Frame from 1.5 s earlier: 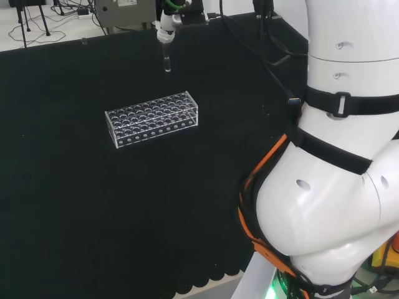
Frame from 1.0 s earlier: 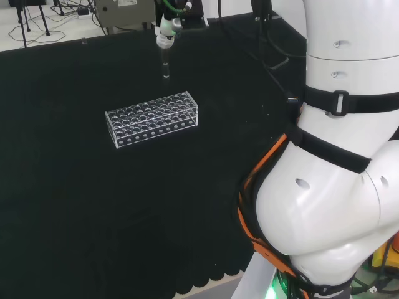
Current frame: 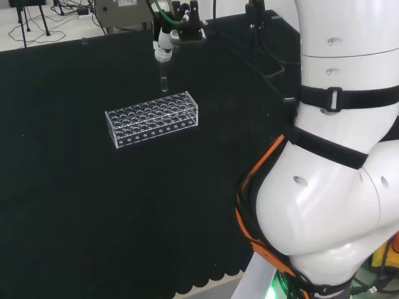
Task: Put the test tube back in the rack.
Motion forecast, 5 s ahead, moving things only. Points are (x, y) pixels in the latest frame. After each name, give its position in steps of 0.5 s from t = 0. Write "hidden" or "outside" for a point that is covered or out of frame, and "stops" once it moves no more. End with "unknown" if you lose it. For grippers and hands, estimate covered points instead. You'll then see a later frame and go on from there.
clear glass test tube: (163, 72) (164, 74) (165, 77) (166, 80) stops
robot's hand: (169, 54) (170, 60) (171, 62) (171, 64) stops

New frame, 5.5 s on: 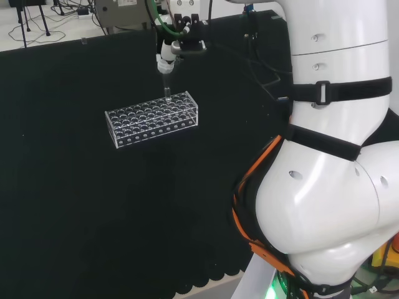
clear glass test tube: (166, 82) (166, 84) (166, 87) (166, 90) (167, 92) (167, 95) (167, 97) stops
robot's hand: (171, 66) (170, 68) (170, 71) (170, 74) (171, 77) (171, 81) (171, 87) (172, 91) (171, 99) (166, 93) (155, 84)

